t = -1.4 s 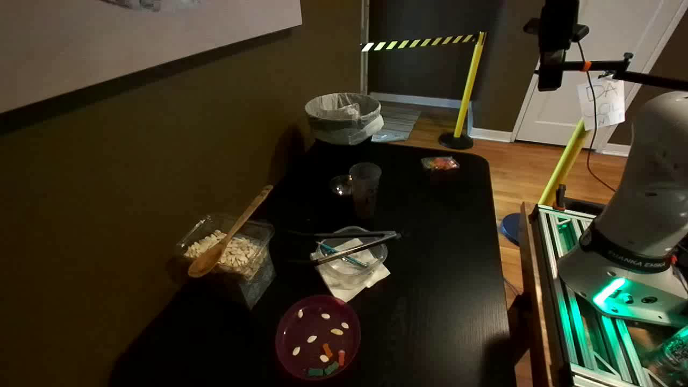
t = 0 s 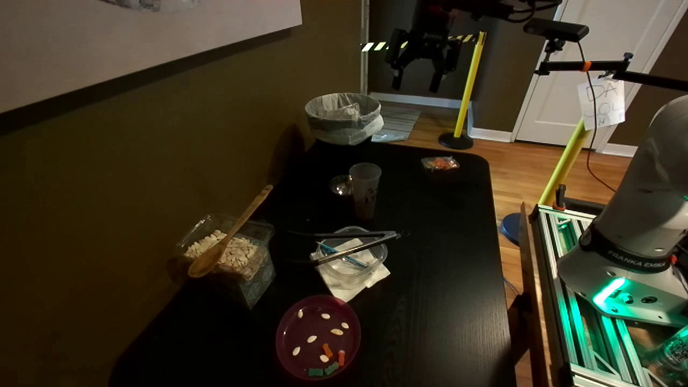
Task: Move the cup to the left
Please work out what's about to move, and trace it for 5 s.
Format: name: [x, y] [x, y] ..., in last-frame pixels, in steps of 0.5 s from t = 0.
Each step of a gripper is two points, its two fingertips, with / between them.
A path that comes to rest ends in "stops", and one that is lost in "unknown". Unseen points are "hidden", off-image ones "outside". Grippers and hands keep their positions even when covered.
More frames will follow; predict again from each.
translucent plastic cup: [364, 190] [364, 190] [364, 190] [364, 190] [364, 190] [364, 190] [364, 190] [363, 190] [367, 186] [377, 179] [387, 179]
gripper: [432, 92]/[398, 90] [419, 96]/[383, 91] [400, 140]/[369, 134] [400, 143]/[369, 137] [402, 171]/[373, 168] [392, 176]/[364, 172] [384, 179]/[371, 177] [377, 179]/[376, 179] [380, 175]/[379, 175] [392, 164]/[390, 165] [400, 159]/[398, 160]

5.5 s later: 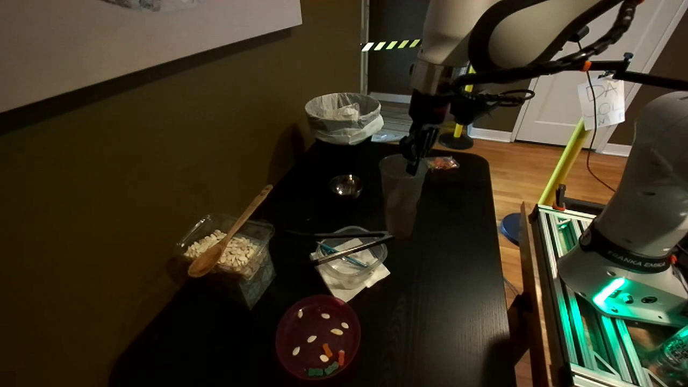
translucent plastic cup: [402, 195] [406, 217] [411, 239] [415, 263] [419, 296] [413, 314] [414, 335] [414, 355] [409, 371] [404, 382] [396, 381]
gripper: [412, 172]/[411, 173] [419, 177]/[418, 178] [422, 200]/[422, 201] [415, 236]/[415, 237] [420, 278]/[420, 280] [417, 280]/[417, 282] [406, 301]/[406, 303] [407, 324]/[407, 327] [401, 350]/[402, 353] [392, 374]/[393, 377] [385, 374]/[385, 377]

